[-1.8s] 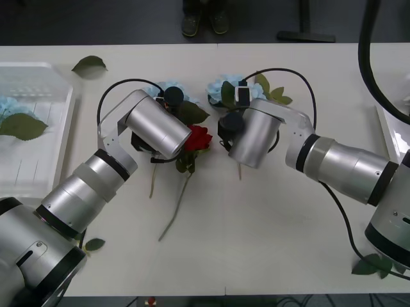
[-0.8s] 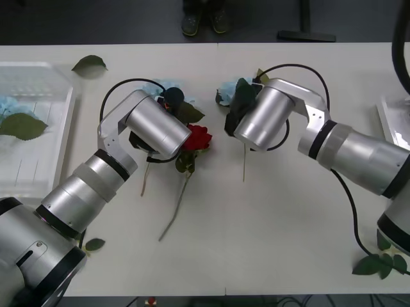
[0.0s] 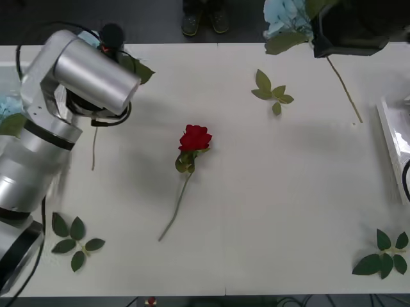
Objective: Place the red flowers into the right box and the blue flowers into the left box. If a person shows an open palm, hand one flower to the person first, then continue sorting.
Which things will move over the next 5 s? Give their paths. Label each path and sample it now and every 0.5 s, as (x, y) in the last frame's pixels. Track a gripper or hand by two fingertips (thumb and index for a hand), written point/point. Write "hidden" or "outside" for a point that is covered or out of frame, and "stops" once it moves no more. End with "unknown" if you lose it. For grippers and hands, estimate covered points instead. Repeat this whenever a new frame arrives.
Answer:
blue hydrangea flower: (107, 80) (24, 94) (4, 113) (9, 118) (24, 120) (31, 120) stops
blue hydrangea flower: (310, 36) (363, 30) (316, 27) (254, 31) (211, 34) (192, 33) (192, 33) (192, 33) (192, 33) (192, 33) (198, 49)
left gripper: (100, 99)/(103, 100) (12, 119)/(14, 120) outside (0, 136)/(3, 137) (1, 136)/(4, 137) (0, 132)/(8, 141) (4, 127)/(16, 145) (46, 124)/(48, 132) (87, 122)/(80, 119) (98, 130)/(91, 126) (97, 131)/(90, 127)
right gripper: (318, 47)/(322, 44) (347, 8)/(349, 5) (303, 23)/(305, 20) (244, 49)/(246, 45) (203, 55)/(205, 51) (184, 56)/(187, 52) (184, 56)/(187, 52) (184, 56)/(187, 52) (184, 56)/(187, 52) (184, 56)/(187, 52) (190, 78)/(193, 74)
human hand: outside outside outside outside outside outside outside outside (70, 0)/(102, 22) (36, 1)/(88, 60) (31, 20)/(92, 84)

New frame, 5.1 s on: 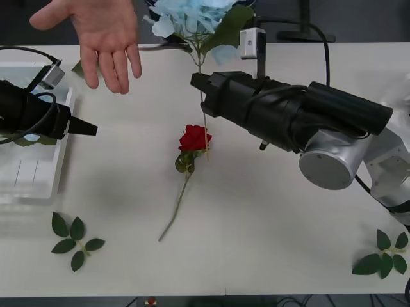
blue hydrangea flower: (199, 51) (219, 25) (231, 10) hidden hidden hidden hidden hidden hidden hidden hidden
left gripper: (97, 131)/(90, 127) (97, 131)/(90, 127) (97, 131)/(90, 127) (97, 131)/(90, 127) (97, 131)/(90, 127) (97, 131)/(90, 127) (97, 131)/(90, 127) (97, 131)/(90, 127) (113, 138)/(104, 130) (129, 146)/(117, 134) (153, 160)/(137, 145)
right gripper: (191, 81)/(193, 77) outside outside outside outside outside outside outside outside outside (313, 172)/(313, 129)
human hand: (31, 22)/(93, 87) (52, 36)/(113, 94) (64, 45)/(124, 98) outside outside outside outside outside outside outside outside

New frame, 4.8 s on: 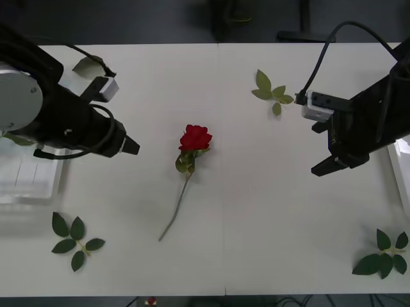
red rose: (188, 171) (188, 171) (188, 171) (188, 171) (188, 171) (188, 171) (186, 171) (184, 169) (182, 168) (161, 136) (157, 93)
left gripper: (138, 150)/(125, 136) (176, 174)/(156, 160) (192, 186)/(169, 173) (195, 192)/(170, 180) (196, 195)/(171, 183) (195, 196)/(171, 185) (188, 193)/(176, 188) (183, 191)/(179, 189) (181, 188)/(177, 187) (161, 157)/(157, 155) (161, 122)/(158, 119)
right gripper: (313, 172)/(313, 129) (313, 172)/(313, 129) (313, 172)/(313, 129) (313, 172)/(313, 129) (313, 172)/(313, 129) (313, 172)/(313, 129) (313, 172)/(313, 129) (313, 172)/(313, 129) (313, 172)/(313, 129) (313, 172)/(313, 129) (308, 186)/(308, 144)

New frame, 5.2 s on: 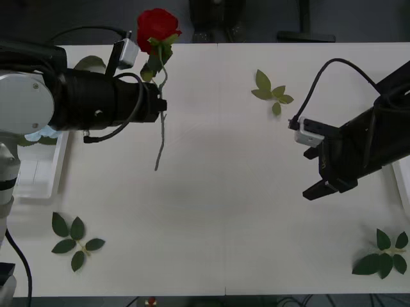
red rose: (160, 73) (191, 69) (221, 57) (228, 56) (232, 61) (228, 56) (255, 53) (283, 49) (312, 51) (349, 76) (387, 100)
left gripper: (167, 106)/(164, 104) (208, 97)/(206, 93) (241, 77)/(238, 74) (249, 74)/(246, 70) (252, 79)/(249, 75) (252, 78)/(250, 75) (259, 74)/(254, 71) (266, 69)/(259, 67) (266, 67)/(257, 65) (237, 74)/(227, 72) (208, 81)/(197, 79)
right gripper: (304, 196)/(304, 154) (327, 132)/(326, 100) (267, 155)/(274, 147) (237, 136)/(249, 135) (229, 126)/(242, 126) (236, 118)/(244, 119) (267, 111)/(273, 111) (298, 104)/(302, 103) (322, 98)/(325, 97) outside outside

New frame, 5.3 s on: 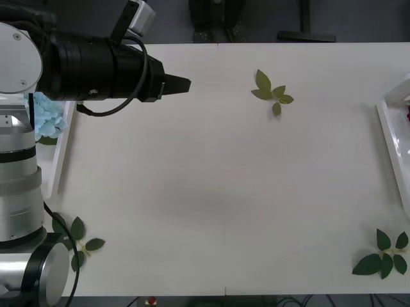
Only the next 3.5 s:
left gripper: (190, 86)/(179, 82) (153, 90)/(129, 52) (145, 93)/(128, 51) (146, 100)/(133, 57) (147, 107)/(136, 62) (146, 110)/(137, 65) stops
right gripper: outside outside outside outside outside (358, 135)/(366, 87) (313, 148)/(314, 98) (315, 156)/(315, 108)

